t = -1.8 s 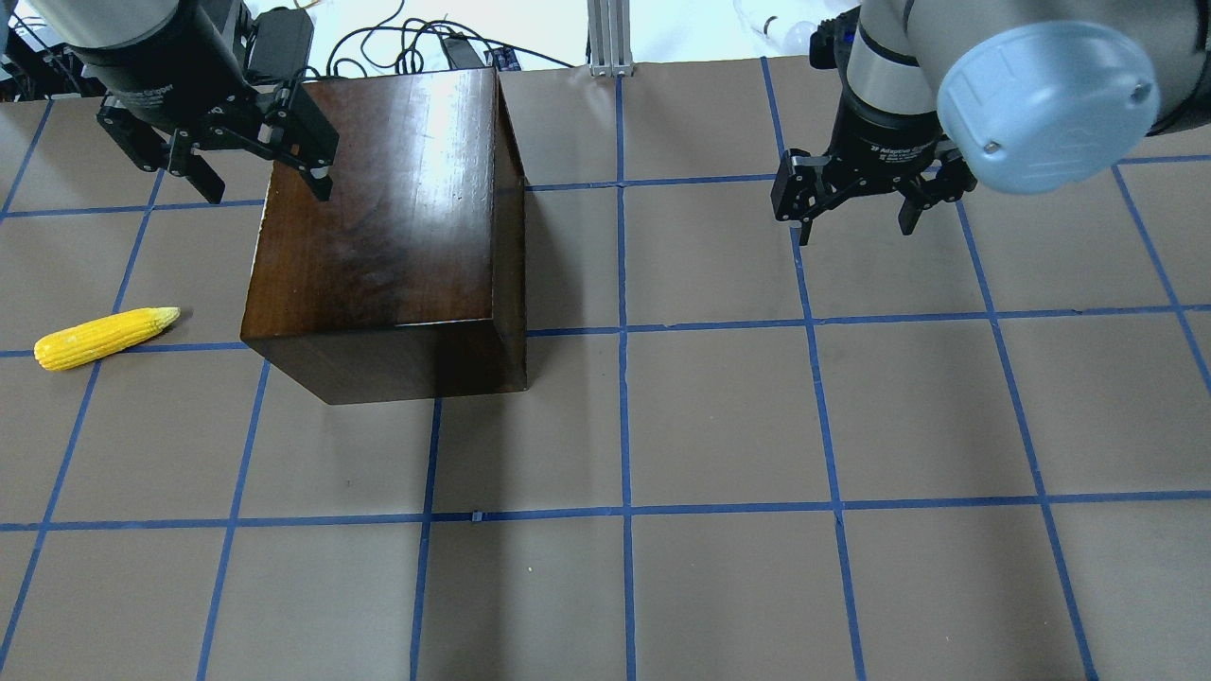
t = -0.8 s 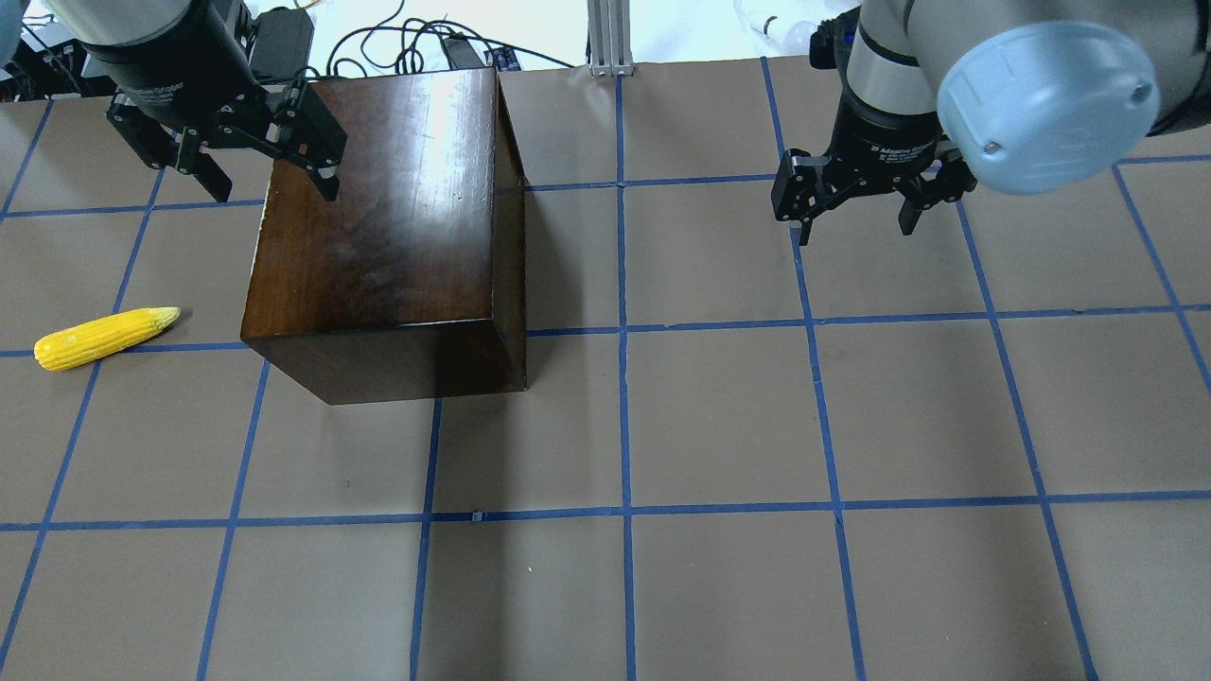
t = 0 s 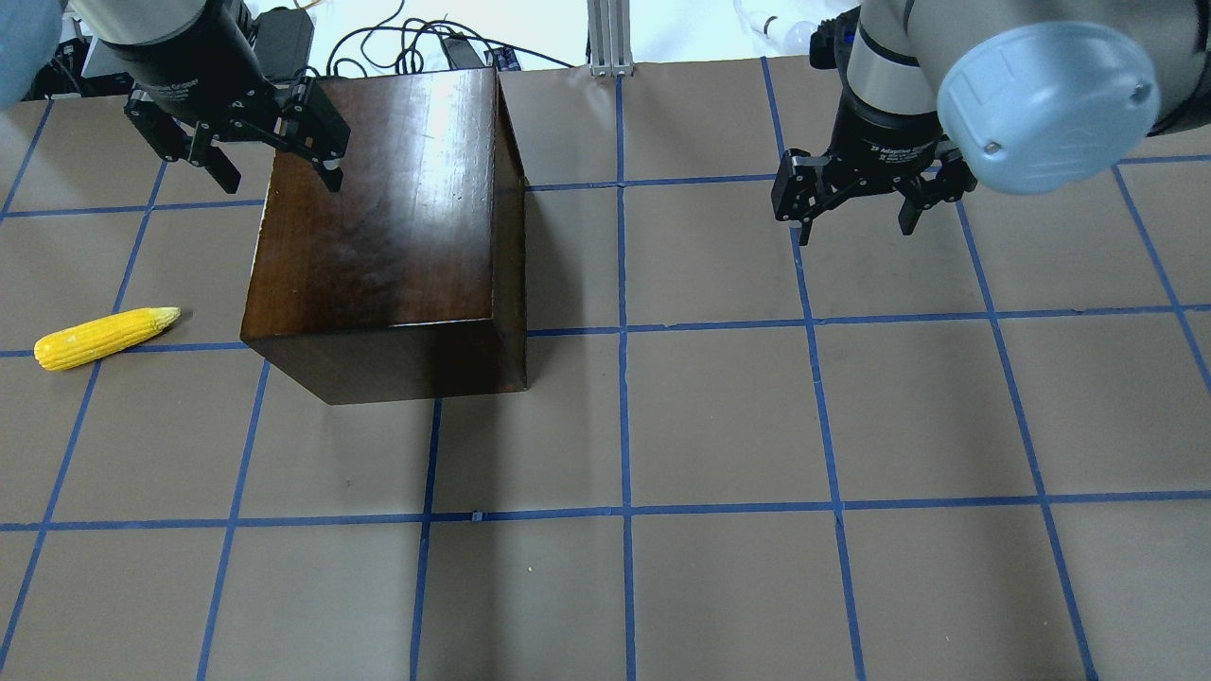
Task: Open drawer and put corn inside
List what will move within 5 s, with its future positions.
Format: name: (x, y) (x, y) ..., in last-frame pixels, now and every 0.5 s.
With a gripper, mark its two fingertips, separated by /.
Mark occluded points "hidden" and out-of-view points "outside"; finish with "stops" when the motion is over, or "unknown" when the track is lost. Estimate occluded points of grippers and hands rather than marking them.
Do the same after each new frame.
robot's left gripper: (240, 186)/(335, 184) (190, 187)/(279, 182) (130, 200)/(208, 188) (132, 212)/(199, 203) (157, 223)/(215, 211) (181, 223)/(235, 207) (205, 231)/(255, 212) (218, 248)/(267, 228) (225, 254)/(274, 233) stops

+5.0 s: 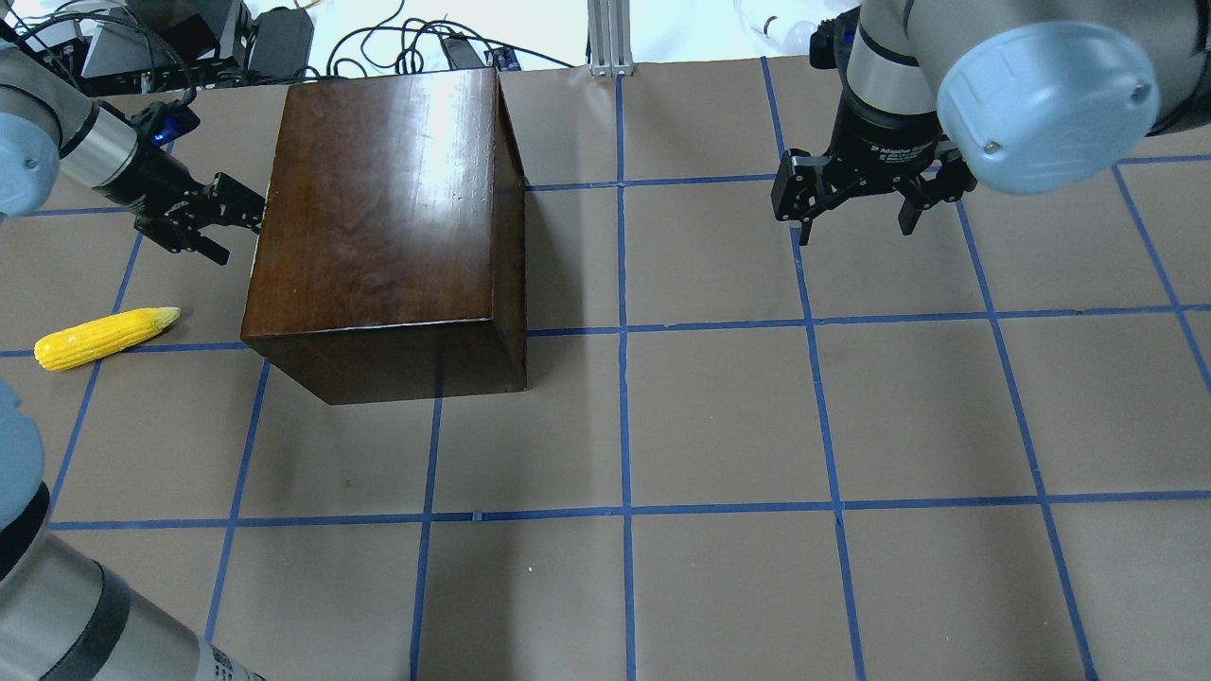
wooden drawer with pale interior: hidden (346, 235) (339, 235) (331, 236) (312, 238) (297, 240) (288, 241) (279, 242) (271, 243) (263, 244) (259, 246)
robot's left gripper: (231, 258)/(280, 239) (224, 254)/(273, 236) (213, 254)/(264, 236) (200, 254)/(252, 237) (181, 258)/(235, 243) (164, 260)/(219, 244) (151, 264)/(206, 248) (147, 265)/(202, 250) (143, 264)/(197, 250) (130, 267)/(184, 253) (125, 267)/(179, 252)

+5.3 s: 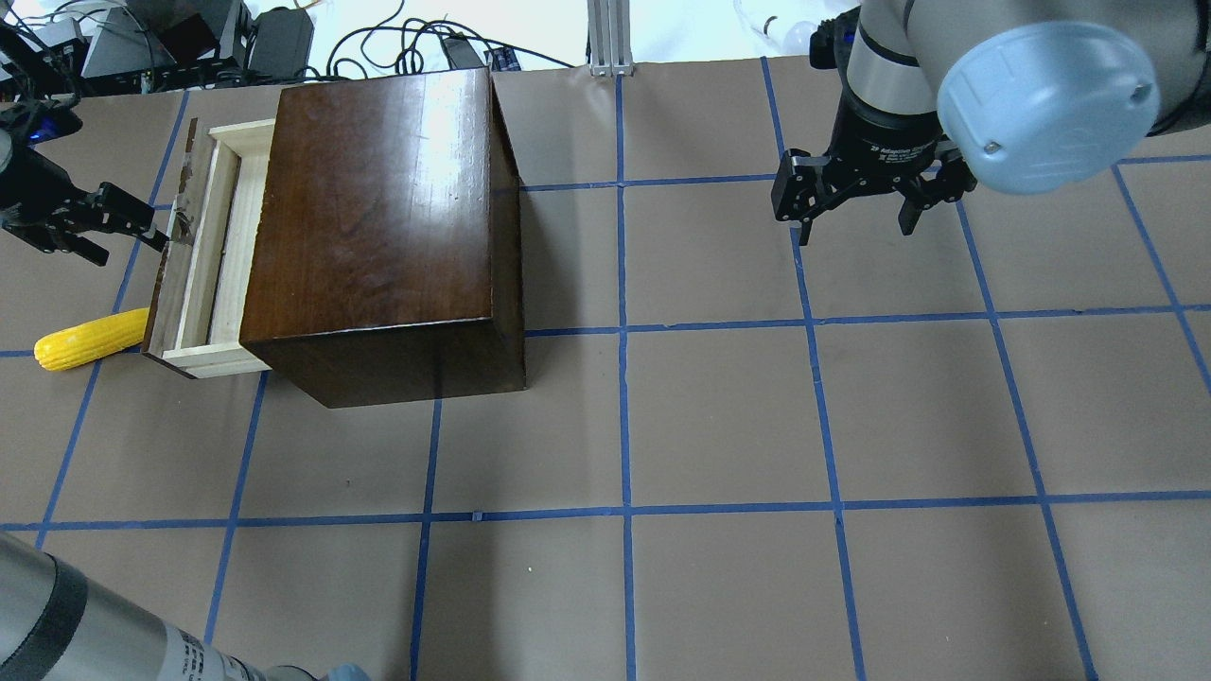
yellow corn cob: (106, 337) (106, 337) (106, 337) (106, 337) (106, 337) (106, 337) (106, 337) (104, 335) (100, 331) (78, 311) (38, 213)
robot's left gripper: (109, 260)/(165, 247) (50, 265)/(108, 268) (31, 288)/(77, 307) (45, 305)/(77, 343) (65, 311)/(77, 361) (83, 316)/(88, 365) (95, 320)/(97, 360) (100, 332)/(101, 347) (96, 329)/(97, 343) (58, 293)/(62, 307) (11, 224)/(22, 238)

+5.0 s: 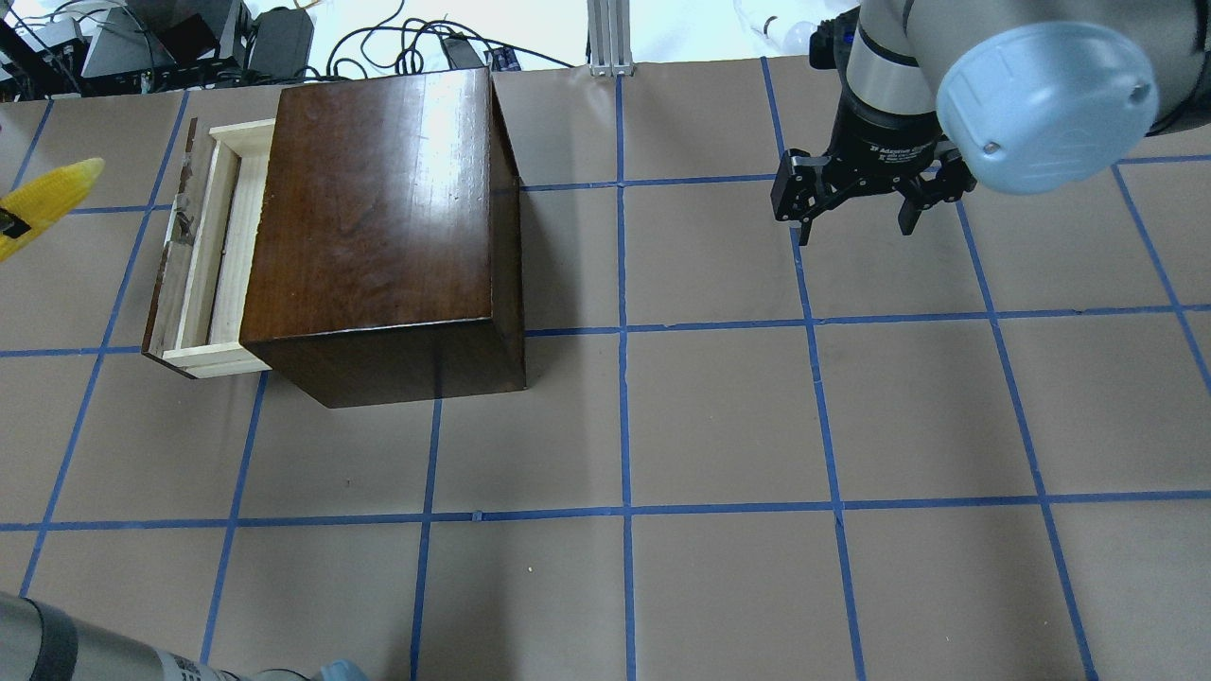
yellow corn cob: (36, 208) (83, 200) (130, 191) (165, 197) (189, 216) (204, 228) (209, 236) (222, 252) stops
robot's left gripper: (12, 221)/(23, 235) (61, 186)/(78, 195) (123, 190)/(143, 193) (172, 214)/(192, 212) (199, 237)/(219, 235) (200, 242)/(219, 240) (196, 244)/(222, 240) (151, 227)/(223, 217) (129, 190)/(213, 177) (227, 180)/(322, 178) (262, 216)/(359, 219)

